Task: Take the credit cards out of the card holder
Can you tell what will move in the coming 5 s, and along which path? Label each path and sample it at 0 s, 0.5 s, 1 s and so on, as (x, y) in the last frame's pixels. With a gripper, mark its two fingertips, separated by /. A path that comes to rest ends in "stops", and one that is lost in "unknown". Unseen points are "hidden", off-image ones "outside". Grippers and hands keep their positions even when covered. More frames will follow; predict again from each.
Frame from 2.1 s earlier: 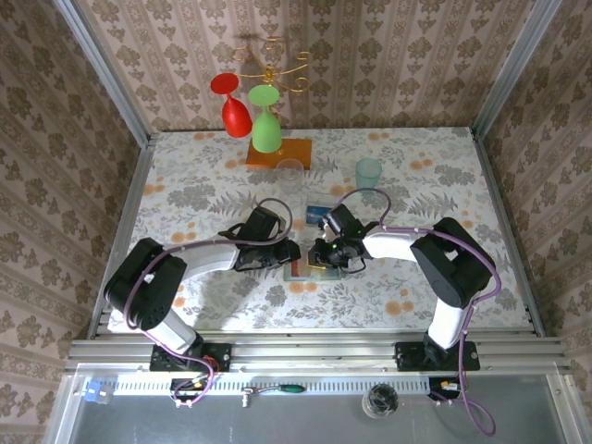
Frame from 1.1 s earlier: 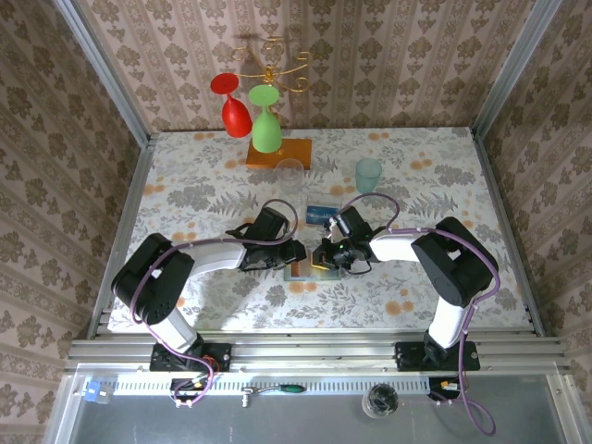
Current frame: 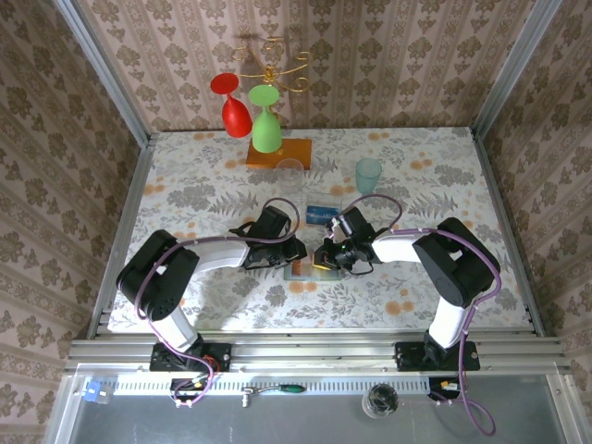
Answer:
robot's left gripper: (301, 256)/(305, 255) (304, 255)/(309, 253) (306, 253)/(310, 251) (309, 255)/(315, 253) (321, 254)/(325, 253) (329, 258)/(333, 257) (331, 258)/(335, 257) (310, 255)/(313, 254) (285, 267)/(289, 265) stops
robot's right gripper: (314, 263)/(315, 263) (314, 263)/(315, 263) (316, 257)/(319, 258) (327, 249)/(331, 250) (335, 250)/(339, 251) (342, 251)/(346, 253) (343, 254)/(348, 256) (330, 262)/(334, 263) (313, 256)/(317, 257) (309, 252)/(314, 254) (314, 258)/(319, 259)

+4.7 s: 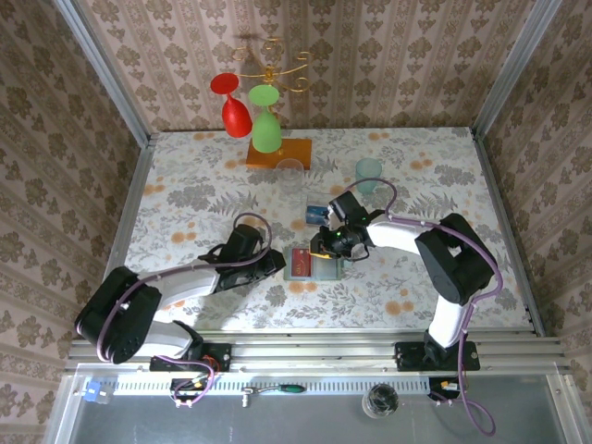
robot's left gripper: (280, 264)/(284, 262) (284, 263)/(288, 260) (289, 261)/(293, 259) stops

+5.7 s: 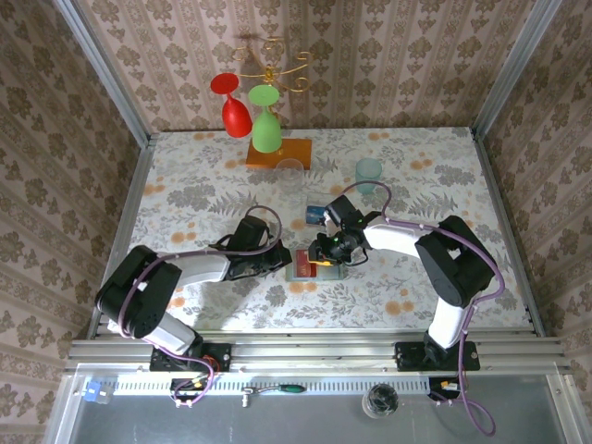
red credit card: (306, 264) (306, 264) (306, 264) (306, 264) (306, 264) (309, 263) (316, 262) (323, 263) stops
robot's right gripper: (310, 260)/(317, 261) (311, 258)/(317, 260) (311, 257)/(317, 259) (311, 259)/(317, 261) (312, 260)/(315, 261) (317, 259)/(318, 260) (324, 258)/(326, 258) (329, 258)/(331, 259) (325, 255)/(327, 256) stops

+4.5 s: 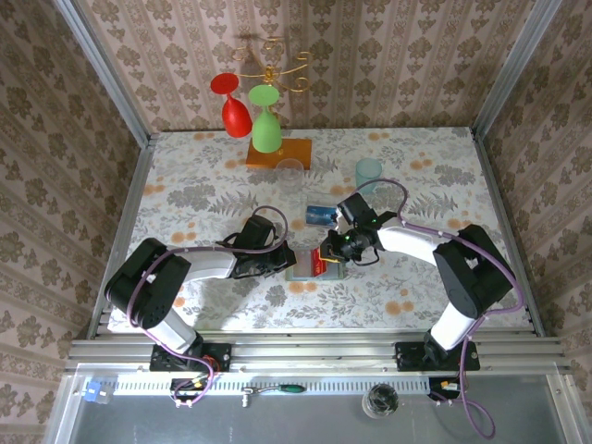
red credit card: (319, 261) (323, 259) (329, 243) (330, 223) (329, 202) (328, 191) (326, 195) (325, 198) stops
robot's left gripper: (295, 261)/(296, 261) (295, 261)/(296, 261) (294, 260)/(296, 260) (289, 254)/(291, 253) (278, 258)/(281, 257) (271, 259)/(274, 257) (265, 260)/(267, 258) (262, 259)/(265, 257) stops
robot's right gripper: (321, 257)/(324, 257) (324, 256)/(325, 256) (331, 243)/(331, 243) (338, 223)/(338, 223) (333, 194)/(333, 194) (329, 184)/(329, 184) (329, 192)/(329, 192) (326, 198)/(326, 195) (324, 177)/(325, 174) (325, 187)/(326, 183) (323, 190)/(325, 186)

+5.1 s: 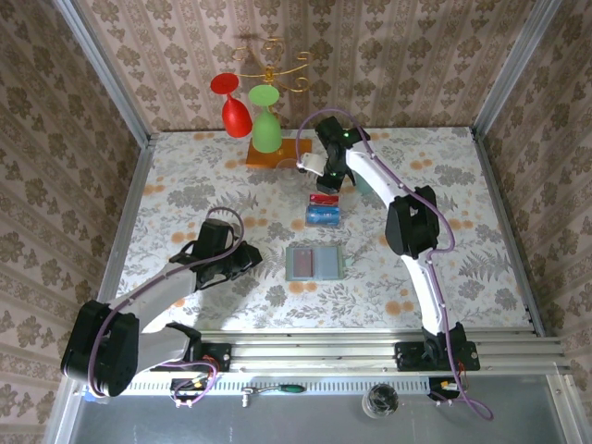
robot's left gripper: (258, 260)/(261, 258) (263, 260)/(266, 258) (276, 263)/(279, 262) (287, 263)/(288, 263) (288, 265)/(288, 265) (288, 266)/(288, 266) (287, 268)/(287, 268) (287, 268)/(287, 268) (287, 268)/(287, 268) (287, 259)/(289, 258) (295, 256)/(300, 254)
robot's right gripper: (323, 189)/(325, 185) (319, 192)/(322, 188) (317, 214)/(322, 213) (310, 243)/(314, 244) (302, 254)/(308, 255) (298, 259)/(306, 261) (298, 261)/(304, 263) (301, 263)/(307, 264) (306, 263)/(312, 264) (309, 262)/(315, 264) (310, 261)/(316, 263)

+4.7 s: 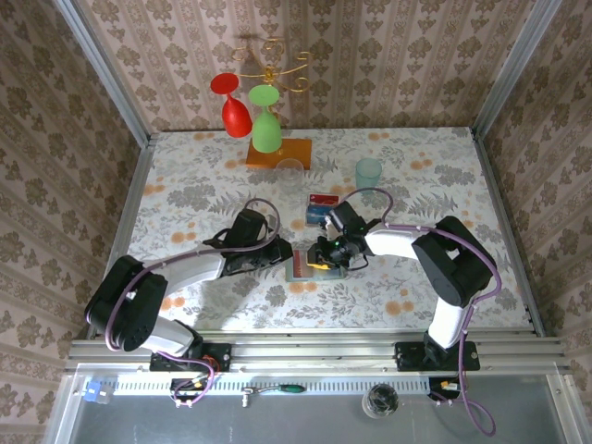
robot's left gripper: (289, 254)/(293, 253) (296, 258)/(302, 255) (301, 258)/(307, 255) (304, 257)/(308, 255) (311, 256)/(316, 254) (326, 252)/(331, 250) (327, 253)/(333, 252) (308, 254)/(313, 252) (288, 258)/(293, 255) stops
robot's right gripper: (309, 262)/(315, 264) (312, 260)/(317, 263) (313, 260)/(317, 262) (312, 257)/(317, 260) (319, 248)/(324, 250) (332, 243)/(337, 246) (336, 246)/(341, 249) (327, 251)/(332, 254) (308, 250)/(313, 253) (308, 255)/(314, 257) (310, 258)/(315, 261)

